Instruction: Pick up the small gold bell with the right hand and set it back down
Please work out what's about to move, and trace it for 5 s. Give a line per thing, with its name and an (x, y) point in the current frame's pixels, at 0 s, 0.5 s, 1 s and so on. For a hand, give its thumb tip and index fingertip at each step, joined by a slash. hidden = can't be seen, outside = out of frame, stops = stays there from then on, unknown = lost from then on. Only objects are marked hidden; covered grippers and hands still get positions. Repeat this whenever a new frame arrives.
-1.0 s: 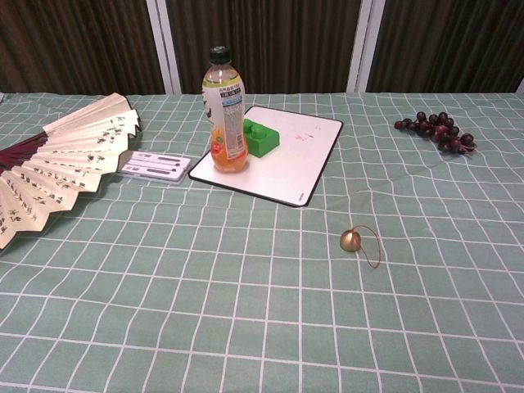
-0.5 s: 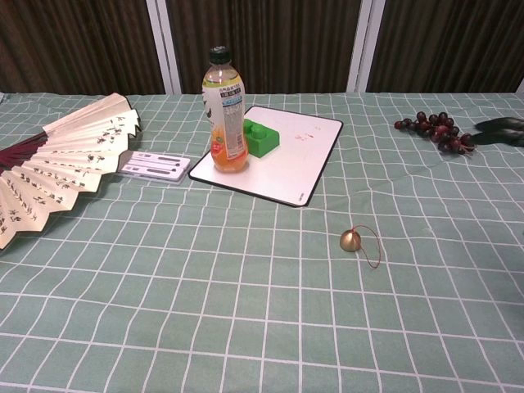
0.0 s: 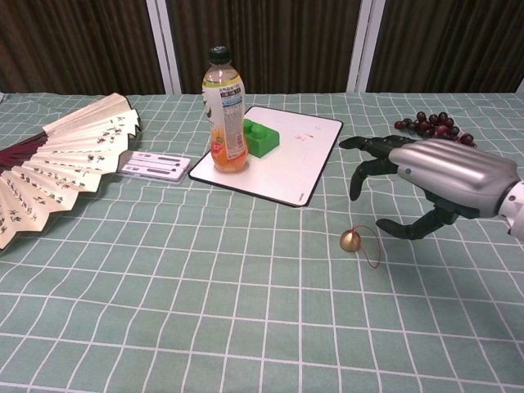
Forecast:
small gold bell with red cord: (350, 241) (350, 241) (351, 241) (353, 242) (353, 243) (347, 232) (344, 208) (373, 203) (371, 213) (363, 228) (356, 239)
silver and black robot hand: (377, 223)/(354, 199) (369, 231)/(359, 219) (359, 236)/(350, 228) (356, 236)/(350, 233) (358, 235)/(353, 232) (354, 224)/(349, 221) (353, 198)/(348, 194) (381, 193)/(376, 190) (376, 204)/(371, 202) (368, 219)/(363, 216) (362, 230)/(357, 228)

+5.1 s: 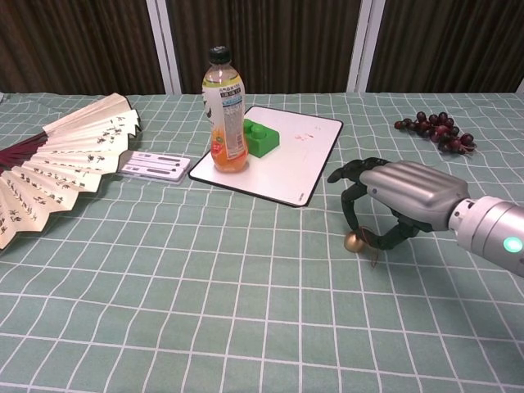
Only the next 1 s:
silver and black robot hand: (360, 233)/(355, 230) (404, 219)/(374, 179) outside

